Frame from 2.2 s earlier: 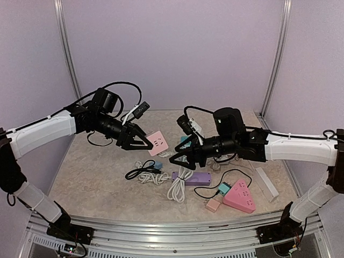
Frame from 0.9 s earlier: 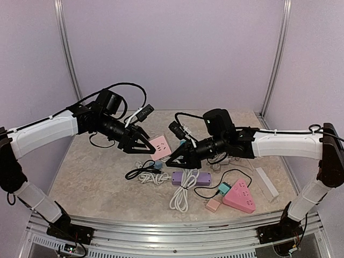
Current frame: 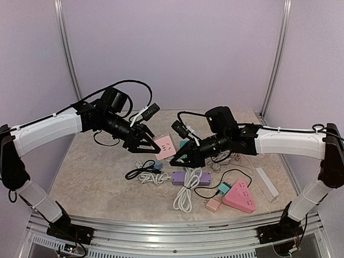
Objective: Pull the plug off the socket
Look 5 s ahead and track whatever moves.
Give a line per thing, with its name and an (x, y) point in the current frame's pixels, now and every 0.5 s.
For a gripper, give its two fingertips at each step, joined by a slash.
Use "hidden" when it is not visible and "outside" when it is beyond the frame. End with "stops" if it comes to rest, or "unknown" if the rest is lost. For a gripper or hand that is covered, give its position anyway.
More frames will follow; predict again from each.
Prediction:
pink cube socket: (163, 146) (168, 147) (164, 144) (163, 143) (166, 143) (165, 141) (162, 139) (166, 138) (161, 142) (158, 144) (157, 144)
white plug: (170, 158) (176, 159) (171, 156) (170, 154) (175, 154) (173, 152) (171, 149) (173, 149) (169, 152) (164, 156) (162, 157)
bundled white cord: (187, 189) (191, 188) (187, 188) (186, 187) (192, 185) (191, 184) (187, 183) (189, 186) (187, 188) (183, 189) (182, 189)
robot's left gripper: (160, 146)/(160, 151) (165, 146)/(164, 153) (160, 143)/(160, 149) (157, 142)/(156, 147) (164, 141)/(163, 147) (162, 140)/(161, 146) (157, 137)/(157, 142) (146, 124)/(151, 133) (152, 133)/(163, 150) (152, 137)/(163, 154) (152, 138)/(163, 153)
robot's right gripper: (171, 163)/(172, 161) (177, 162)/(178, 160) (173, 161)/(174, 159) (170, 159)/(171, 157) (178, 156)/(178, 154) (177, 156)/(178, 154) (172, 153)/(173, 151) (175, 155)/(177, 154) (170, 158)/(172, 158) (164, 163)/(166, 162) (162, 163)/(164, 162)

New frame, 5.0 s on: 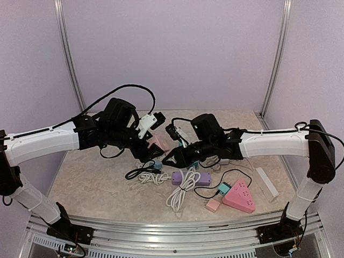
pink cube socket: (157, 144) (155, 146) (155, 146) (154, 147) (153, 146) (155, 147) (155, 148) (150, 149) (146, 151) (143, 149) (143, 147)
white plug: (162, 157) (160, 159) (160, 159) (159, 161) (157, 160) (159, 160) (160, 161) (156, 159) (153, 158) (152, 154) (151, 150)
bundled white cord: (182, 189) (180, 190) (179, 190) (179, 190) (178, 190) (178, 191) (179, 191) (177, 189) (174, 188) (173, 182) (175, 176)
robot's left gripper: (152, 138)/(163, 153) (153, 139)/(163, 154) (153, 141)/(162, 154) (153, 142)/(161, 155) (153, 141)/(161, 154) (150, 139)/(158, 151) (157, 142)/(164, 156) (153, 137)/(162, 149) (150, 138)/(158, 149) (142, 142)/(151, 146) (143, 141)/(152, 143)
robot's right gripper: (163, 163)/(165, 162) (160, 164)/(162, 163) (160, 165)/(162, 163) (160, 165)/(162, 164) (160, 165)/(162, 164) (157, 163)/(160, 162) (164, 165)/(165, 164) (162, 161)/(164, 160) (163, 151)/(173, 148) (164, 148)/(176, 146) (149, 163)/(162, 164)

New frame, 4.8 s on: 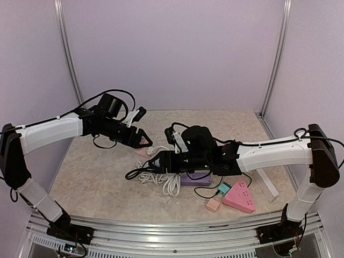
pink cube socket: (142, 147) (143, 146) (143, 145) (143, 144) (144, 142) (145, 142) (147, 143) (149, 143) (151, 142) (150, 144) (152, 145)
white plug: (151, 151) (151, 149) (152, 148) (152, 147) (153, 146) (154, 145) (155, 146) (157, 146) (159, 146) (159, 148) (159, 149)
bundled white cord: (173, 178) (177, 173) (179, 169) (181, 167) (182, 165) (185, 164) (187, 165) (190, 165) (193, 164) stops
teal power strip: hidden (185, 147) (184, 146) (184, 144) (184, 142) stops
robot's left gripper: (142, 142)/(151, 144) (143, 140)/(152, 142) (144, 139)/(153, 141) (144, 137)/(154, 139) (143, 137)/(153, 139) (145, 136)/(155, 139) (147, 133)/(156, 137) (148, 136)/(156, 139) (151, 135)/(160, 140) (149, 137)/(157, 140) (151, 138)/(160, 142)
robot's right gripper: (149, 163)/(161, 164) (153, 150)/(165, 153) (155, 145)/(164, 150) (156, 140)/(163, 145) (156, 140)/(158, 142) (158, 140)/(160, 142) (160, 140)/(162, 141) (161, 141)/(163, 142) (164, 141)/(166, 141) stops

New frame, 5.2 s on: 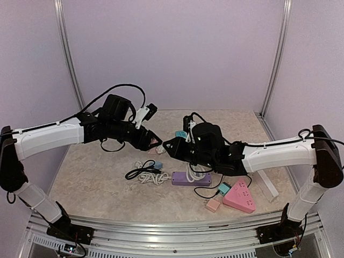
pink cube socket: (153, 145) (153, 144) (154, 144) (154, 144) (152, 145) (155, 144) (158, 143) (159, 142) (148, 145) (144, 150) (146, 151)
white plug: (161, 149) (161, 149) (161, 149) (162, 148) (160, 149) (163, 148) (166, 148) (166, 146) (157, 148) (153, 152) (155, 154)
bundled white cord: (196, 167) (196, 166) (196, 166) (196, 166) (194, 167) (197, 166) (200, 165) (200, 162) (182, 167) (175, 172) (175, 173)
robot's left gripper: (152, 137)/(162, 143) (151, 137)/(160, 142) (149, 139)/(157, 141) (153, 136)/(163, 142) (151, 138)/(160, 142) (155, 137)/(163, 142) (157, 135)/(165, 142) (157, 135)/(165, 142) (144, 139)/(153, 142) (144, 142)/(154, 146) (145, 142)/(155, 147)
robot's right gripper: (165, 144)/(168, 145) (164, 144)/(167, 145) (162, 143)/(165, 144) (167, 142)/(169, 143) (164, 145)/(166, 145) (167, 142)/(170, 142) (170, 143)/(172, 143) (171, 142)/(173, 143) (167, 142)/(176, 143) (157, 151)/(166, 153) (152, 155)/(160, 157)

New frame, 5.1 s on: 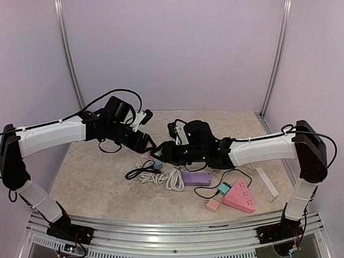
pink cube socket: (146, 152) (146, 150) (151, 152) (152, 149) (152, 149) (155, 147) (153, 147) (151, 147) (146, 148) (139, 150) (133, 152)
white plug: (155, 154) (154, 154) (158, 155) (160, 153) (160, 153) (166, 152) (170, 150) (175, 149) (178, 151) (180, 154) (182, 157)
bundled white cord: (175, 174) (175, 174) (176, 174) (183, 173) (184, 174) (192, 172) (197, 171) (201, 171) (205, 170) (209, 169) (213, 168)
robot's left gripper: (145, 143)/(155, 147) (145, 142)/(155, 147) (149, 141)/(159, 149) (153, 137)/(163, 144) (151, 140)/(160, 145) (157, 136)/(167, 145) (154, 136)/(162, 141) (147, 139)/(156, 144) (136, 135)/(146, 137) (129, 145)/(139, 145) (128, 148)/(138, 148)
robot's right gripper: (151, 154)/(158, 156) (154, 155)/(156, 156) (158, 155)/(161, 157) (163, 152)/(166, 153) (161, 153)/(164, 154) (168, 151)/(170, 152) (166, 151)/(169, 152) (175, 152)/(178, 153) (188, 143)/(191, 144) (190, 147)/(193, 148) (187, 151)/(196, 152)

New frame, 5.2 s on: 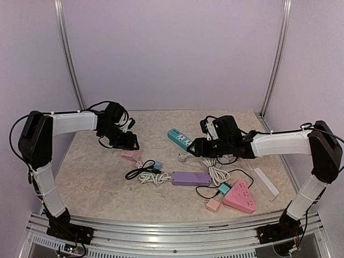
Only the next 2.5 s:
pink cube socket: (131, 153) (129, 156) (128, 159) stops
robot's left gripper: (128, 148)/(138, 148) (128, 148)/(139, 148) (125, 147)/(142, 149) (115, 124)/(131, 124) (68, 126)/(83, 118) (57, 146)/(74, 140)
robot's right gripper: (188, 149)/(197, 151) (191, 145)/(201, 147) (193, 145)/(205, 146) (203, 132)/(222, 132) (250, 117)/(269, 121) (262, 132)/(281, 135)

